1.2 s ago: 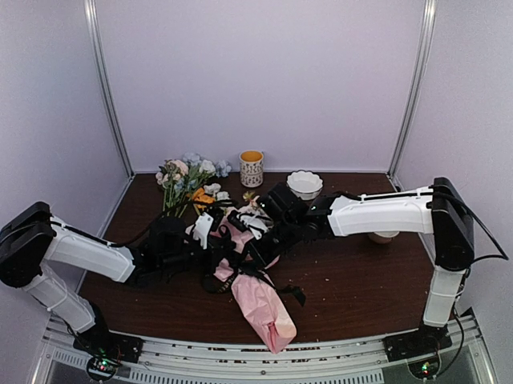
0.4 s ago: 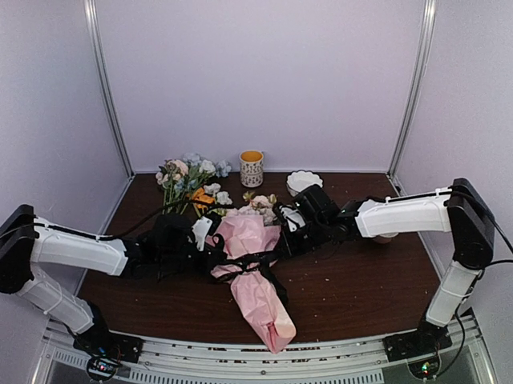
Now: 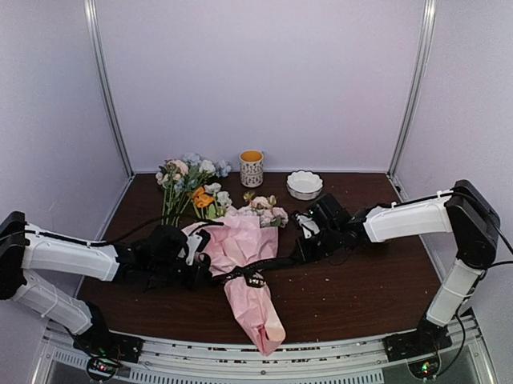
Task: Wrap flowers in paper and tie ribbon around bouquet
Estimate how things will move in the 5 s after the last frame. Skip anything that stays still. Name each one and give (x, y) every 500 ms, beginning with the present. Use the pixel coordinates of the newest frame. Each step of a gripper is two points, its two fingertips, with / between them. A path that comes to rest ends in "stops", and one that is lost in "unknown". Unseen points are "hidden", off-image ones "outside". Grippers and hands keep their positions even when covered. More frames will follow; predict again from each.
black ribbon: (252, 270) (248, 270) (244, 271) (240, 272) (239, 272) (237, 273) (233, 272) (231, 274) stops
robot's left gripper: (210, 275)/(210, 275) (203, 281)/(203, 281) (189, 279)/(206, 285) (161, 265)/(185, 273) (211, 258)/(224, 281) (224, 262)/(229, 274) (219, 264)/(219, 264) (206, 305)/(207, 305) (200, 309)/(212, 336) (162, 281)/(186, 292) (174, 279)/(190, 286)
robot's right gripper: (292, 257)/(292, 257) (295, 259)/(295, 259) (293, 264)/(293, 264) (289, 254)/(296, 253) (272, 255)/(280, 252) (275, 261)/(283, 258) (275, 262)/(283, 259) (272, 263)/(284, 258) (266, 268)/(283, 263) (264, 275)/(276, 271) (264, 272)/(267, 271)

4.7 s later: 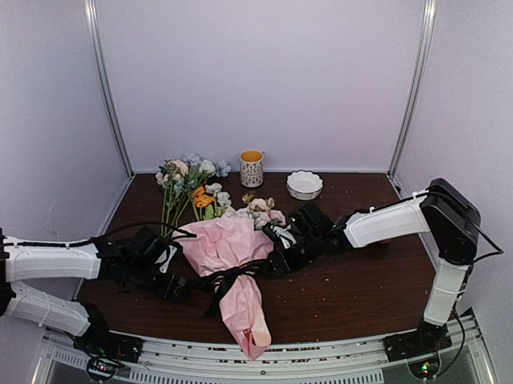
black ribbon: (230, 278) (229, 275) (231, 273) (233, 271) (233, 270) (234, 269) (236, 268) (235, 269) (232, 268) stops
robot's left gripper: (163, 283)/(189, 293) (183, 278)/(183, 278) (184, 250)/(185, 250) (190, 238)/(190, 238) (187, 238)/(187, 238) (185, 220)/(205, 233) (190, 231)/(207, 245) (212, 272)/(215, 274) (197, 295)/(198, 295) (181, 286)/(202, 301) (138, 236)/(168, 238)
robot's right gripper: (261, 273)/(272, 270) (266, 273)/(266, 273) (277, 291)/(277, 291) (284, 304)/(285, 304) (286, 306)/(286, 306) (276, 292)/(296, 281) (298, 224)/(322, 219) (299, 237)/(323, 232) (299, 241)/(323, 235) (305, 235)/(330, 230) (382, 198)/(407, 208)

